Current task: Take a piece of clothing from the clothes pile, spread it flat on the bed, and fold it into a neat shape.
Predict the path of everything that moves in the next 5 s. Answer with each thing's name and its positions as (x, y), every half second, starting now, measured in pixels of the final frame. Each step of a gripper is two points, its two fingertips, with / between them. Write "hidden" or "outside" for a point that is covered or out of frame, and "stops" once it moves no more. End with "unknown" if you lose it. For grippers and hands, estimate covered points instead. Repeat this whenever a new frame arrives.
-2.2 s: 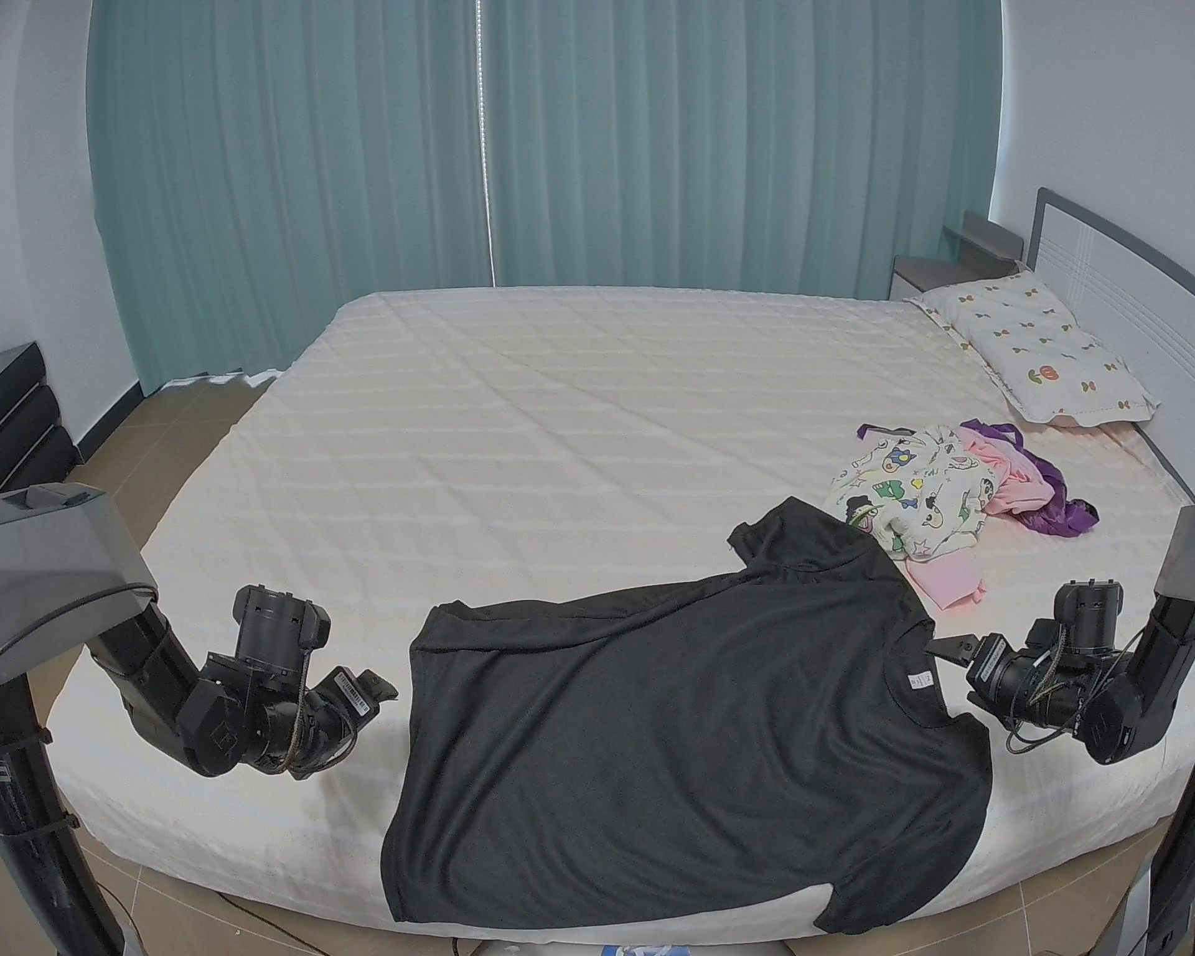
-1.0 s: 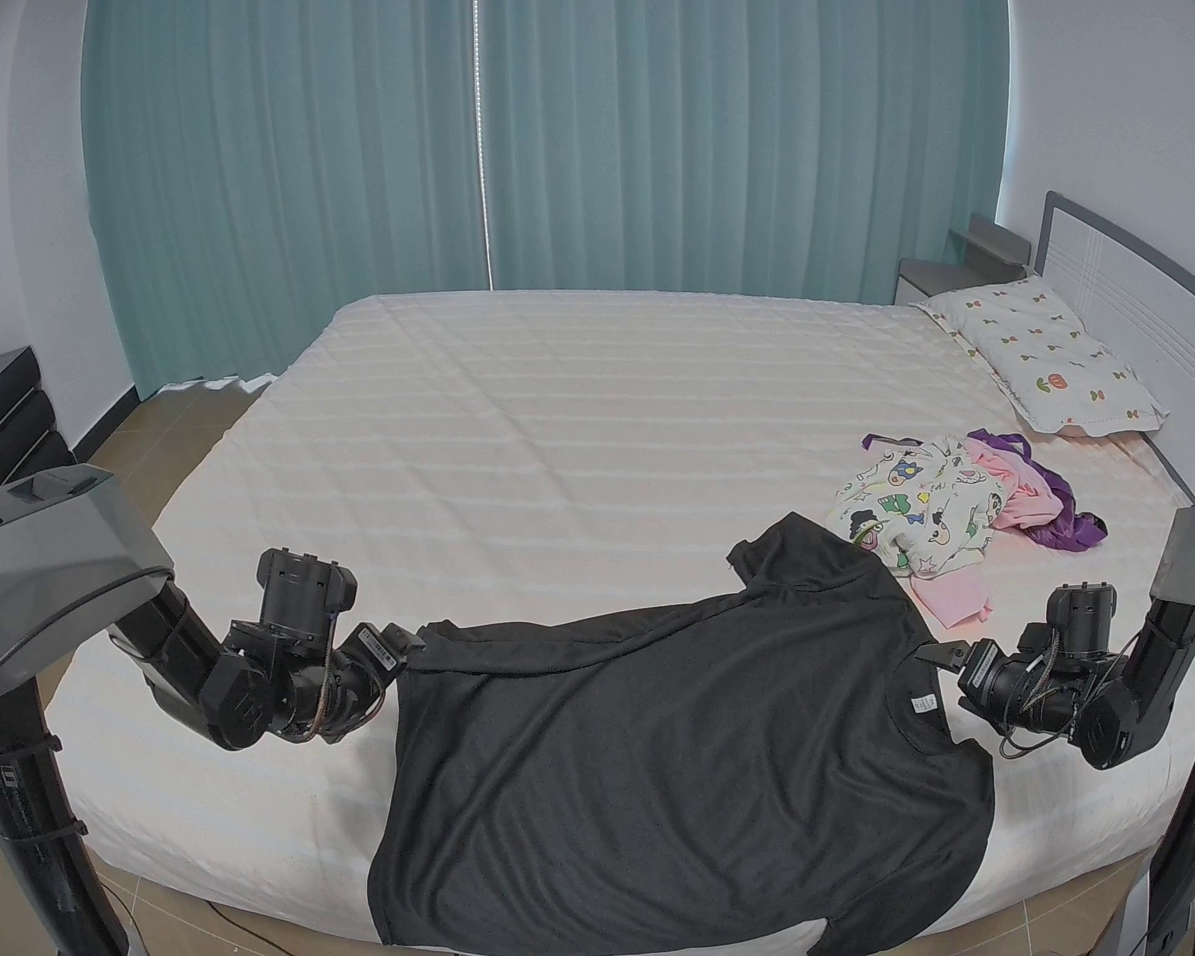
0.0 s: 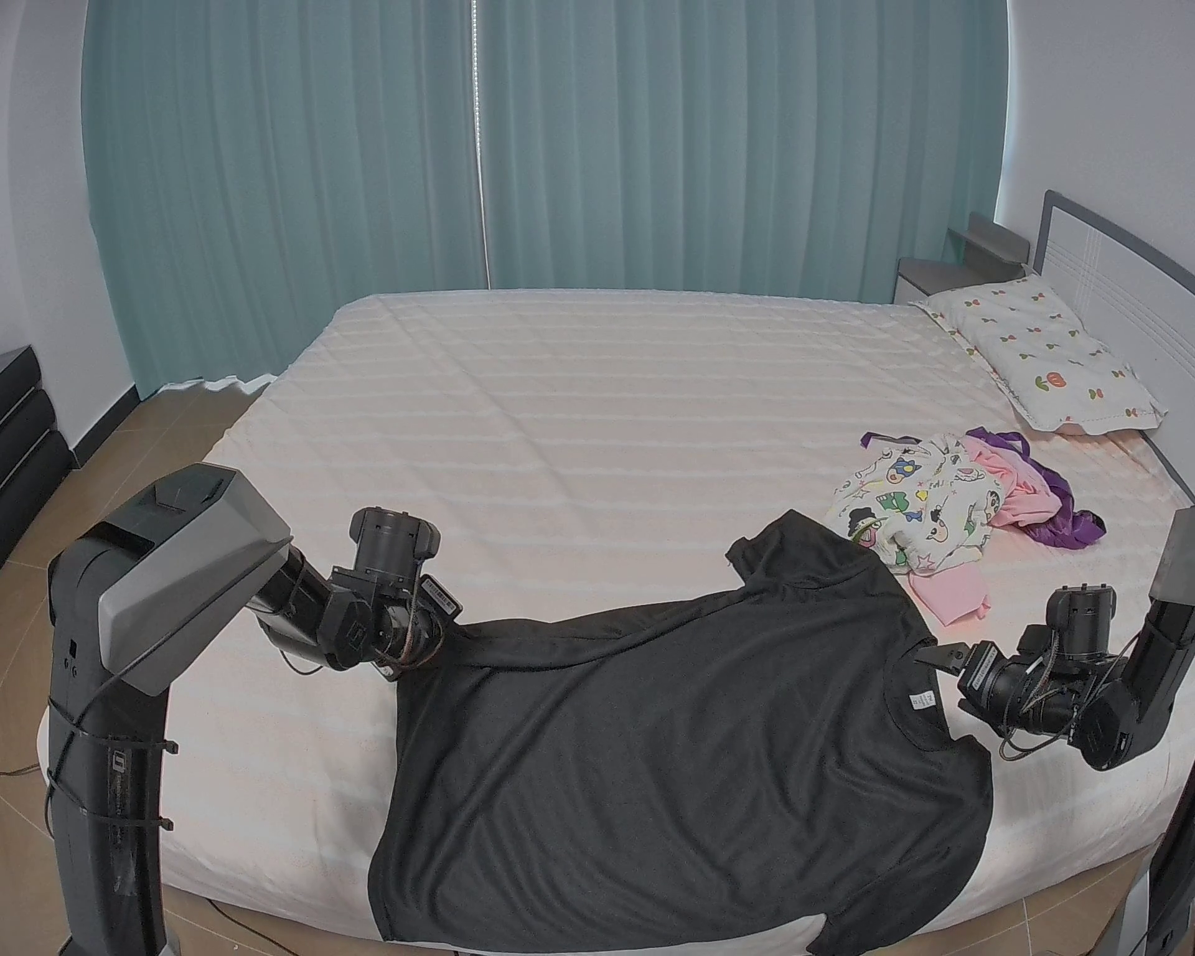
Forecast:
black T-shirt: (691, 758) (691, 758) (691, 757) (686, 747) (676, 736) (674, 735) (674, 731) (671, 707) (668, 676) (667, 659) (667, 657)
robot's left gripper: (426, 624)/(429, 621) (397, 635)/(440, 585) (403, 643)/(458, 600) (408, 587)/(412, 584) (378, 563)/(381, 560) (367, 578)/(388, 560) (347, 631)/(402, 581) (347, 729)/(404, 669) (364, 781)/(423, 719) (370, 787)/(429, 727) (383, 792)/(445, 738)

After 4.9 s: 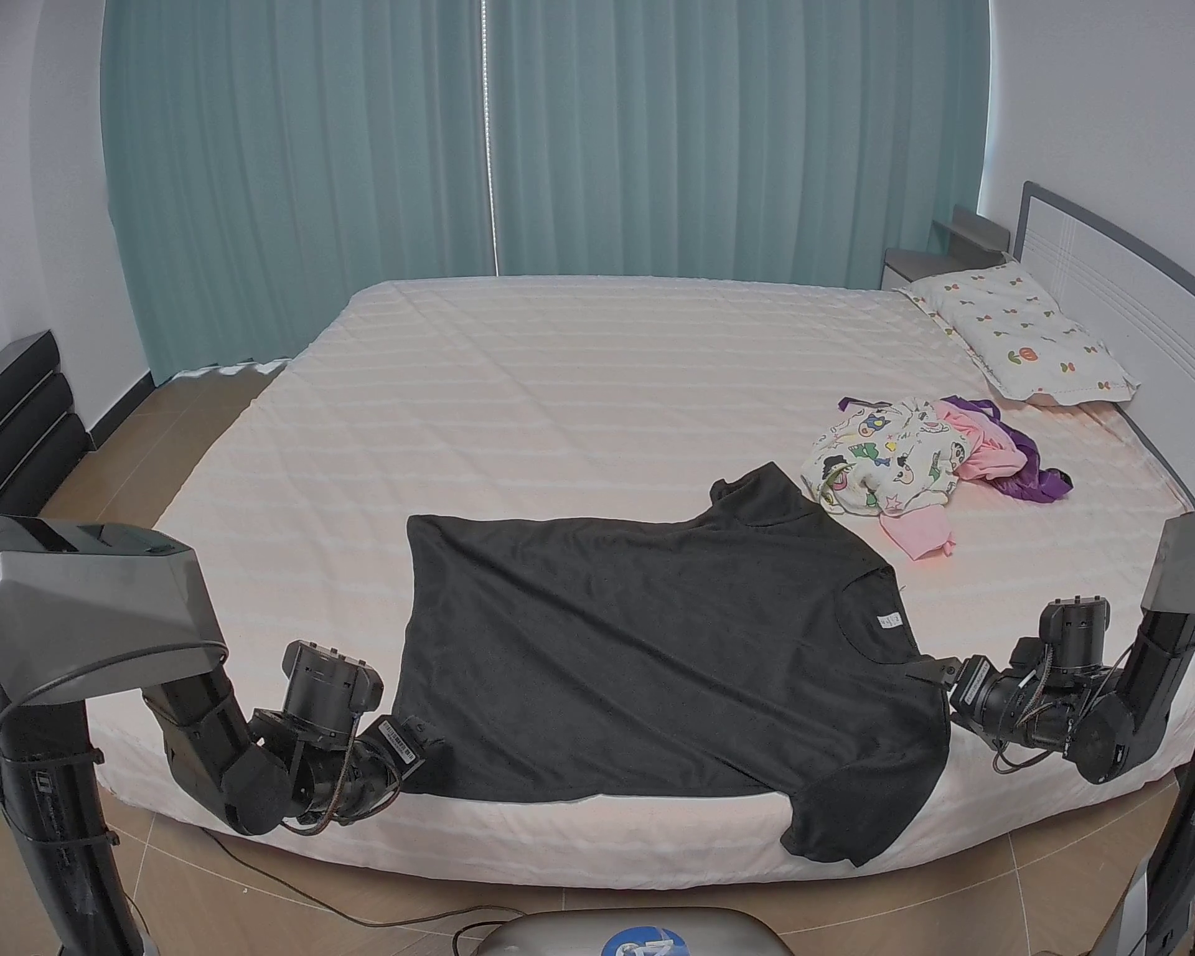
robot's left gripper: (379, 792)/(441, 737) (395, 794)/(432, 765) (391, 793)/(394, 790) (374, 782)/(384, 775) (376, 780)/(438, 731) (393, 781)/(433, 753) (385, 782)/(389, 779) (372, 772)/(376, 769) stops
robot's right gripper: (912, 667)/(954, 712) (910, 669)/(953, 713) (909, 677)/(952, 720) (905, 688)/(949, 730) (900, 685)/(944, 728) (901, 683)/(944, 725) (900, 688)/(943, 730) (897, 678)/(942, 717) (899, 673)/(945, 708) (909, 678)/(956, 711) (922, 668)/(925, 669)

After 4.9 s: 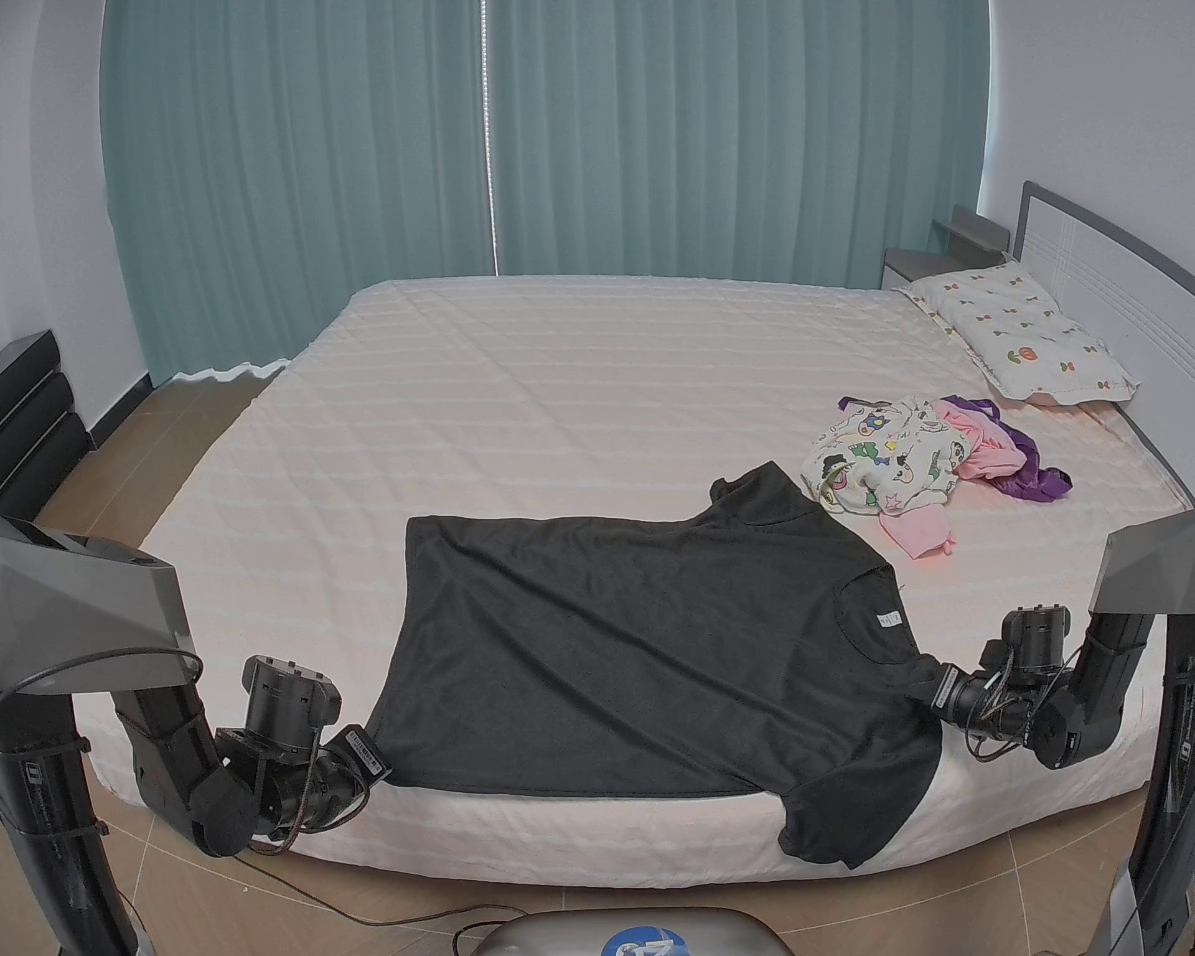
robot's left gripper: (373, 769)/(377, 766) (374, 762)/(378, 758) (376, 758)/(380, 754) (375, 758)/(378, 755) (374, 759)/(378, 755) (374, 759)/(378, 755) (374, 759)/(378, 755) (373, 760)/(376, 756) (358, 753)/(362, 750) (340, 755)/(345, 752) (333, 785)/(337, 783)
robot's right gripper: (917, 681)/(925, 686) (922, 604)/(925, 606) (899, 596)/(944, 630) (920, 685)/(966, 720) (869, 756)/(922, 779) (844, 770)/(900, 789) (862, 771)/(893, 782) (915, 789)/(917, 791) (939, 826)/(942, 827) (943, 853)/(947, 854) (950, 852)/(953, 853)

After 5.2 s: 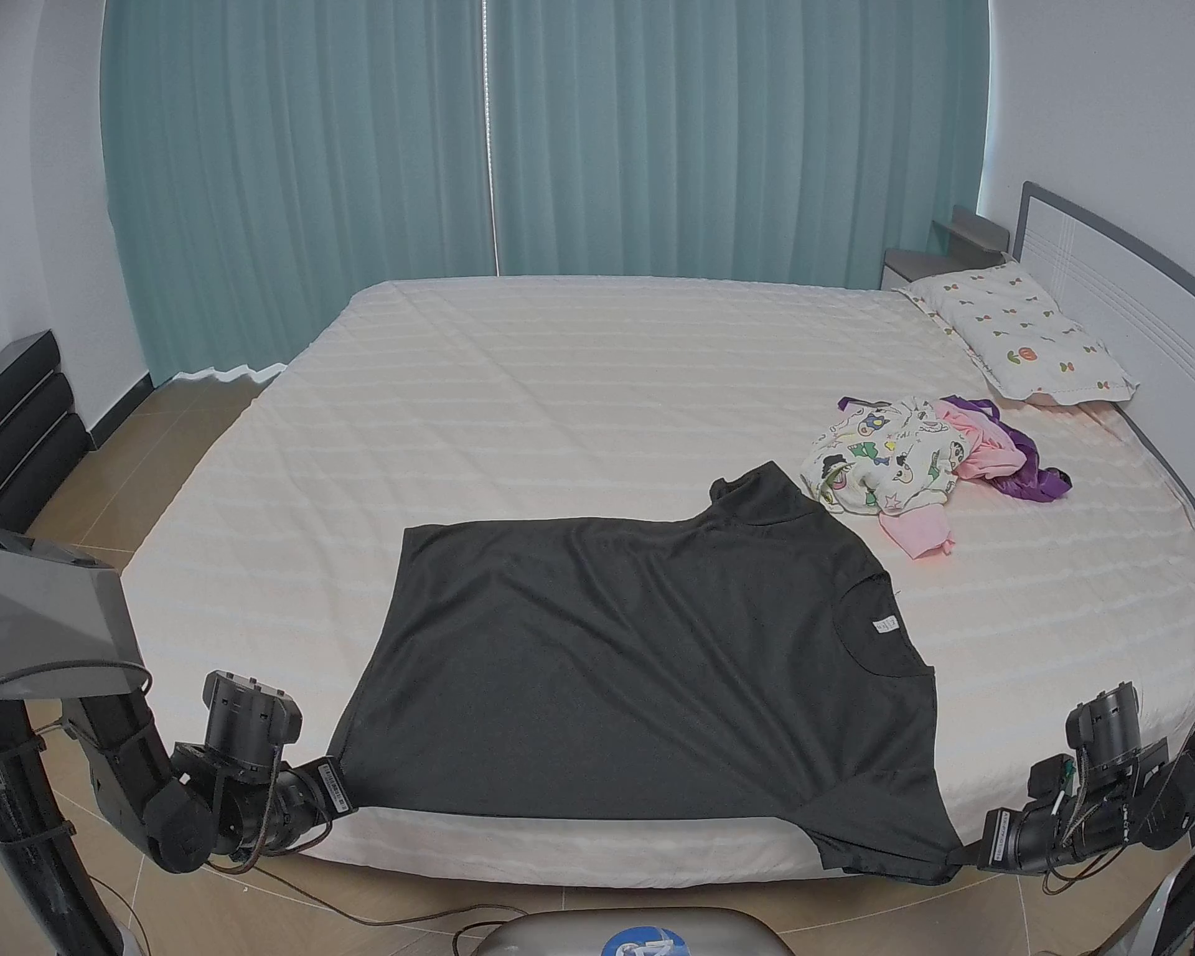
black T-shirt: (655, 676) (651, 690) (648, 700) (652, 682) (656, 664) (657, 655) (655, 652) (650, 647) stops
robot's left gripper: (331, 795)/(335, 794) (322, 842)/(327, 842) (329, 852)/(334, 851) (341, 750)/(346, 747) (327, 726)/(332, 723) (315, 744)/(320, 742) (335, 678)/(340, 675) (352, 649)/(356, 646) (364, 646)/(368, 643) (356, 656)/(383, 634) (321, 676)/(381, 625)
robot's right gripper: (953, 858)/(956, 858) (961, 855)/(964, 855) (974, 846)/(977, 847) (976, 736)/(979, 737) (987, 674)/(990, 675) (991, 673)/(994, 674) (966, 635)/(969, 636) (926, 601)/(929, 603) (890, 578)/(893, 580) (883, 574)/(886, 576) (894, 592)/(897, 594)

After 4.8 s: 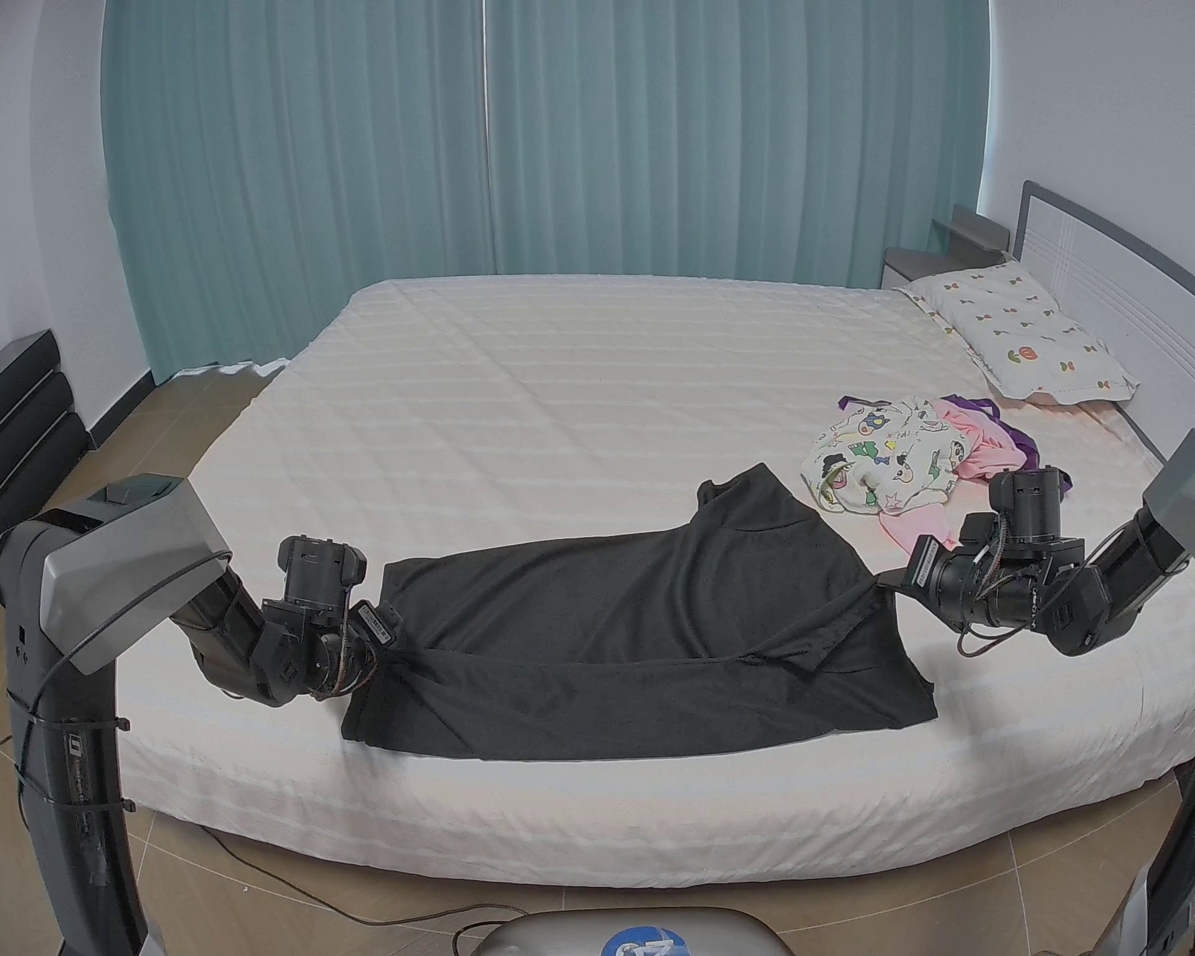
black T-shirt: (646, 640) (646, 644) (646, 646) (646, 646) (647, 693) (648, 713) stops
robot's left gripper: (332, 670)/(392, 619) (310, 690)/(372, 638) (319, 701)/(381, 643) (327, 698)/(386, 636) (332, 704)/(391, 642) (341, 741)/(403, 683) (373, 735)/(381, 728) (365, 734)/(369, 731) stops
robot's right gripper: (885, 577)/(887, 579) (909, 639)/(912, 642) (879, 670)/(937, 703) (897, 650)/(947, 693) (900, 662)/(949, 705) (896, 678)/(946, 719) (888, 688)/(939, 728) (865, 686)/(915, 725) (871, 701)/(924, 732) (867, 710)/(921, 724) (869, 731)/(917, 738)

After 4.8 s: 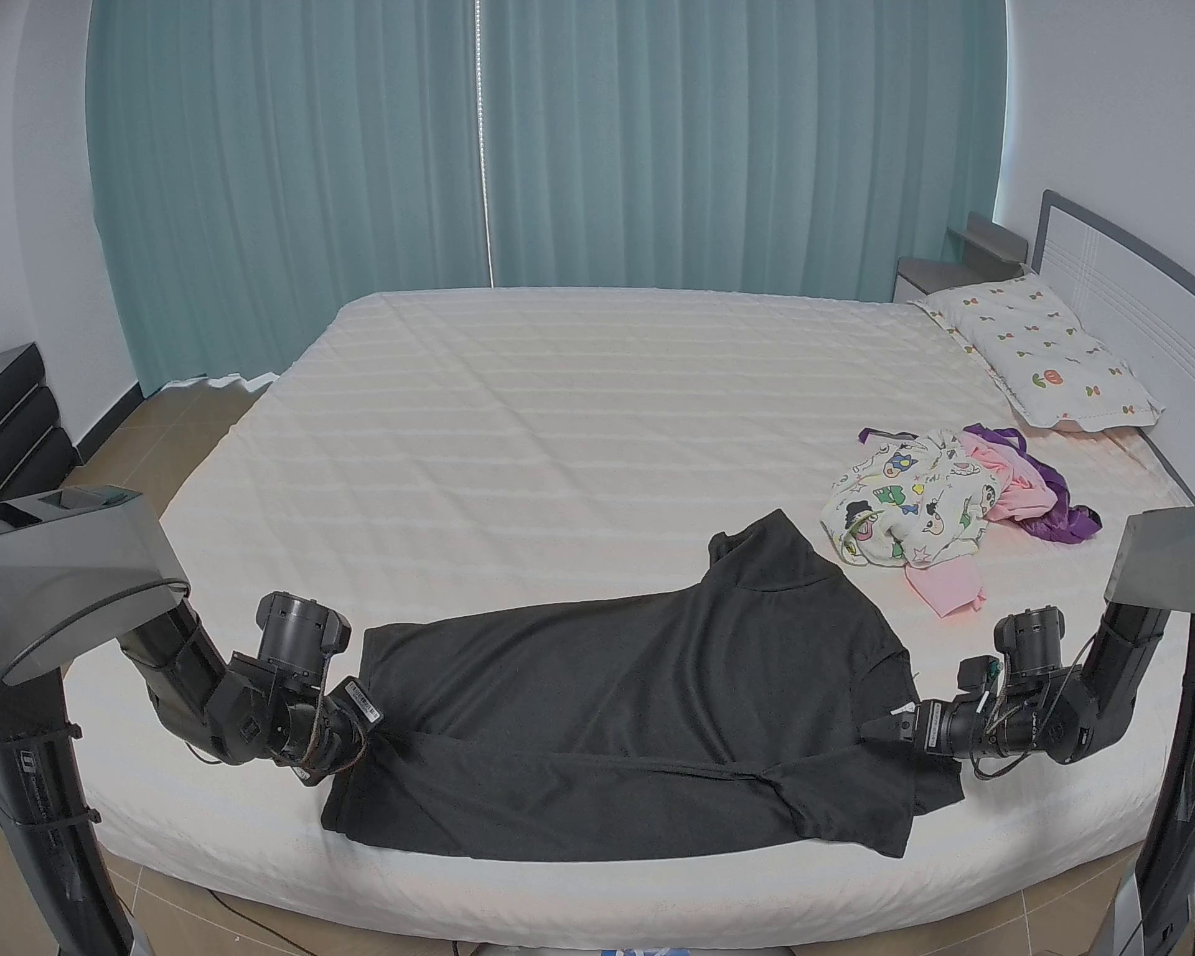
robot's left gripper: (366, 737)/(369, 734) (366, 737)/(369, 734) (366, 737)/(369, 734) (366, 739)/(370, 736) (362, 730)/(365, 727) (339, 733)/(342, 730) (348, 728)/(351, 725) (333, 761)/(391, 705) (347, 753)/(401, 688) stops
robot's right gripper: (865, 728)/(919, 737) (904, 726)/(907, 727) (912, 713)/(914, 714) (909, 679)/(911, 681) (905, 684)/(907, 685) (905, 674)/(908, 676) (903, 667)/(908, 671) (888, 643)/(928, 683) (878, 712)/(924, 764) (866, 731)/(916, 779) (853, 732)/(904, 779)

